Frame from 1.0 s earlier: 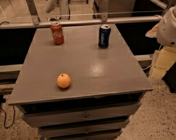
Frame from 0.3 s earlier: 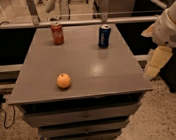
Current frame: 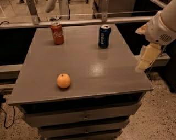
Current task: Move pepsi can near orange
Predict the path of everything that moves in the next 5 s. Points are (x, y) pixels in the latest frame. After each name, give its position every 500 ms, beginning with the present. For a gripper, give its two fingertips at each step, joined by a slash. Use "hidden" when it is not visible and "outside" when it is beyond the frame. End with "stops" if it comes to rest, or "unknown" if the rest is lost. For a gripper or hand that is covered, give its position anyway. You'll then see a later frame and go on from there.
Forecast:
blue pepsi can: (104, 37) (104, 37) (104, 37) (104, 37) (104, 37) (105, 36) (108, 33) (105, 34) (103, 36) (97, 38) (88, 42)
robot gripper: (138, 70)/(136, 32) (126, 61)/(129, 28) (112, 52)/(119, 24) (105, 47)/(114, 23) (100, 42)/(108, 25) (100, 39)/(106, 28) (103, 36)/(108, 26) (101, 38)/(106, 27) (100, 39)/(105, 28) (93, 41)/(98, 30) (84, 46)/(89, 34)

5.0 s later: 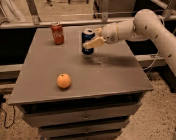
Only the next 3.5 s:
blue pepsi can: (88, 42) (83, 46) (80, 53) (77, 59) (76, 61) stops
robot gripper: (84, 46)/(89, 34) (78, 51)/(84, 38) (75, 57)/(81, 44) (73, 63)/(78, 50) (71, 66)/(77, 52) (72, 71)/(79, 50) (82, 67)/(88, 41) (96, 60)/(101, 29)

